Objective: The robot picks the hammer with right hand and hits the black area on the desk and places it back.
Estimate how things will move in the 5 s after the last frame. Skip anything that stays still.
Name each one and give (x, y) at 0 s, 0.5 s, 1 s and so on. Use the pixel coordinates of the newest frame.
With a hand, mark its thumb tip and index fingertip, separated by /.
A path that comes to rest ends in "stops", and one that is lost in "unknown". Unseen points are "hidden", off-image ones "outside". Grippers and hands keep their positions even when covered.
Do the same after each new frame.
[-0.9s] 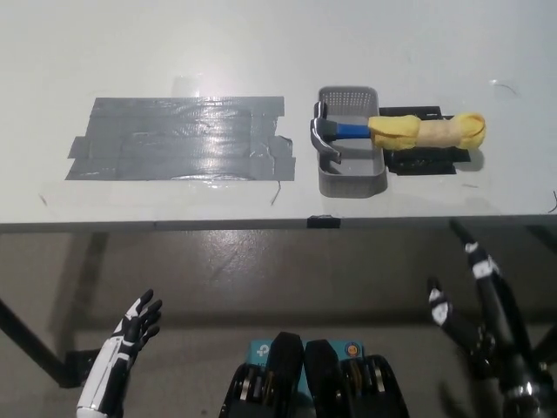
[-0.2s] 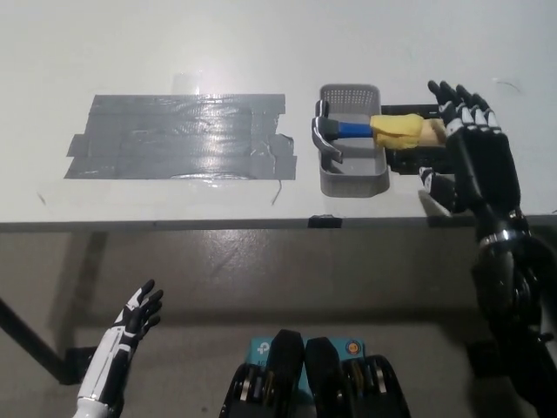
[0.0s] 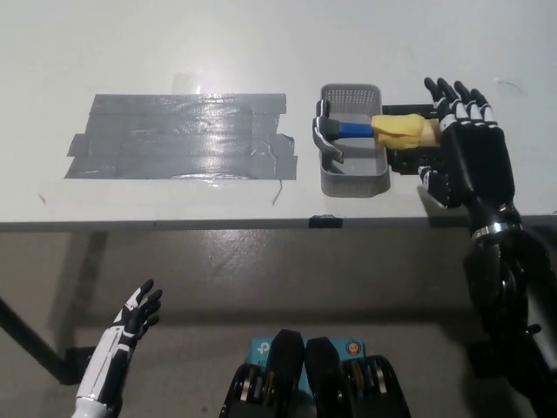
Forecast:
claw hammer with yellow-wrapped blue handle: (399, 132) (399, 132) (399, 132) (399, 132) (399, 132) (399, 132) (402, 132) (394, 110) (430, 96) (481, 113) (513, 99)
left robot hand: (137, 310)/(151, 282) (137, 309)/(150, 280) (144, 307)/(158, 279) (145, 306)/(160, 277) (146, 304)/(160, 276) (146, 303)/(160, 274) (147, 304)/(161, 275) (148, 300)/(162, 272) stops
right robot hand: (422, 169)/(428, 81) (423, 178)/(424, 93) (419, 168)/(418, 80) (418, 178)/(414, 96) (405, 161)/(401, 75) (402, 165)/(398, 84) (411, 158)/(407, 105) (402, 138)/(393, 85) (429, 130)/(434, 64) (483, 146)/(489, 94) (523, 136)/(533, 91)

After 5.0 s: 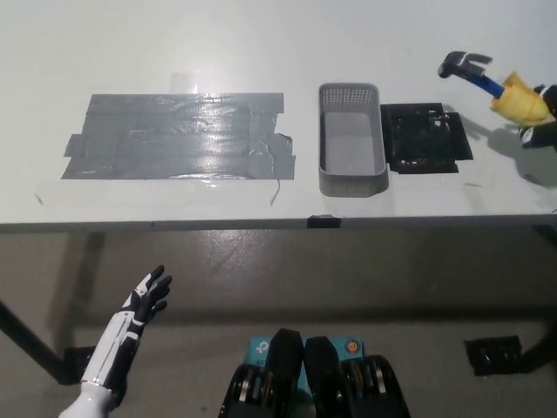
claw hammer with yellow-wrapped blue handle: (513, 99) (496, 56) (488, 72) (494, 99) (511, 54) (536, 15) (509, 122) (501, 144) (481, 139) (466, 137) (466, 137)
left robot hand: (146, 297)/(162, 267) (142, 291)/(158, 261) (141, 289)/(157, 258) (141, 288)/(161, 259) (141, 287)/(164, 261) (141, 287)/(165, 262) (141, 287)/(166, 261) (141, 287)/(167, 262) (140, 286)/(167, 261) (141, 283)/(165, 256) (141, 278)/(159, 249)
right robot hand: (523, 136)/(533, 91) (519, 95)/(514, 43) (512, 105)/(502, 55) (525, 136)/(507, 81) (535, 100)/(530, 41) (543, 47)/(547, 6) (536, 160)/(521, 114) (526, 180)/(513, 131) (497, 143)/(488, 94) (481, 95)/(480, 34) (476, 94)/(489, 0)

